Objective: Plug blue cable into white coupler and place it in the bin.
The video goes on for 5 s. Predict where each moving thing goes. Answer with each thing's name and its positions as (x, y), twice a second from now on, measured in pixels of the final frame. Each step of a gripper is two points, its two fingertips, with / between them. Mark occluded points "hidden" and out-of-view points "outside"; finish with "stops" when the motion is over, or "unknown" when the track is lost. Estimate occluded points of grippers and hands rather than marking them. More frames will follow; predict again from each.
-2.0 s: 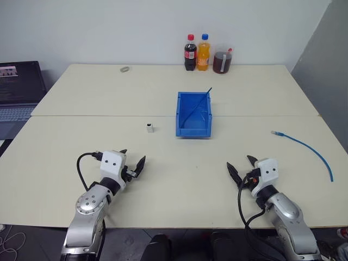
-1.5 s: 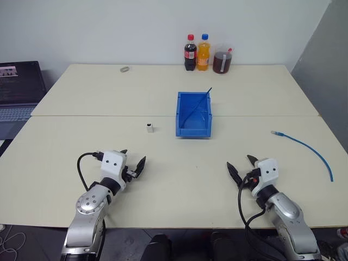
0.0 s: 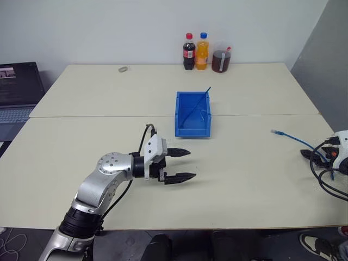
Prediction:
blue network cable: (307, 147) (306, 147) (286, 158) (219, 159) (215, 163) stops
left gripper: (191, 153)/(196, 175) (191, 153)/(196, 175) (184, 156)/(189, 177) (164, 169)/(171, 188) (159, 165)/(167, 184) (167, 159)/(175, 177) (171, 165)/(174, 172) (172, 169)/(173, 171) (170, 167)/(175, 178) (173, 164)/(178, 173) (175, 164)/(176, 167)
right gripper: (300, 151)/(321, 147) (306, 152)/(310, 150) (285, 159)/(287, 158) (221, 160)/(222, 158) (217, 167)/(221, 155) (216, 184)/(221, 164) (216, 182)/(222, 162) (215, 181)/(222, 162) (213, 187)/(218, 166) stops

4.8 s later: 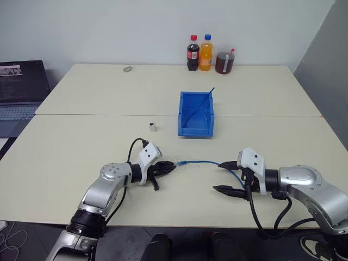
blue network cable: (216, 164) (216, 166) (218, 166) (219, 166) (219, 162) (224, 155) (235, 144) (238, 133) stops
left gripper: (175, 164)/(176, 166) (175, 165)/(175, 167) (176, 165)/(181, 174) (178, 164)/(186, 178) (180, 168)/(184, 174) (184, 166)/(186, 169) (189, 159)/(191, 163) (189, 153)/(191, 157) (188, 153)/(190, 157) (188, 154)/(191, 158) (185, 151)/(191, 158)
right gripper: (213, 187)/(217, 166) (213, 187)/(218, 166) (214, 188)/(220, 167) (215, 188)/(221, 167) (215, 187)/(221, 166) (208, 183)/(215, 165) (198, 167)/(207, 155) (191, 156)/(199, 148) (187, 153)/(194, 145) (186, 151)/(190, 147) (187, 150)/(190, 148)

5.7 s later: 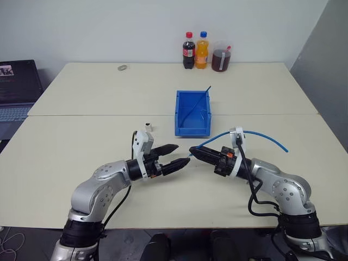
blue network cable: (238, 132) (253, 132) (247, 132) (248, 133) (248, 133) (249, 134) (249, 137) (250, 142) (235, 145) (225, 147) (221, 149)
white coupler: (150, 128) (150, 128) (150, 128) (150, 128) (149, 127) (148, 127) (162, 146) (181, 171) (184, 177) stops
left gripper: (178, 146)/(190, 159) (147, 142)/(167, 151) (130, 136)/(158, 136) (131, 129)/(158, 128) (138, 128)/(154, 127) (144, 126)/(151, 126) (160, 144)/(165, 148) (181, 167)/(185, 176) (185, 173)/(188, 182) stops
right gripper: (189, 150)/(191, 147) (203, 149)/(206, 146) (200, 151)/(202, 148) (199, 151)/(202, 148) (199, 151)/(202, 148) (200, 152)/(202, 149) (200, 160)/(202, 156) (201, 169)/(202, 164) (190, 172)/(191, 167) (184, 174)/(184, 169) (181, 175)/(182, 170)

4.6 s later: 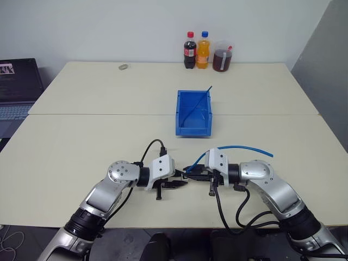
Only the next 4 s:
blue network cable: (223, 148) (221, 149) (218, 149) (215, 148) (214, 147) (227, 135) (244, 97) (227, 94) (226, 104)
white coupler: (184, 178) (184, 178) (184, 179) (184, 179) (184, 179) (191, 168) (194, 123) (192, 118) (189, 122)
left gripper: (185, 173)/(188, 183) (185, 173)/(188, 183) (184, 174)/(188, 183) (184, 174)/(188, 183) (182, 173)/(187, 185) (174, 159)/(183, 177) (162, 130)/(180, 143) (161, 123)/(179, 135) (159, 122)/(177, 134)
right gripper: (183, 174)/(183, 169) (181, 175)/(182, 170) (181, 176)/(181, 171) (181, 177)/(181, 172) (182, 177)/(182, 172) (190, 162)/(191, 157) (197, 114)/(200, 110) (198, 108)/(203, 102) (223, 124)/(233, 108)

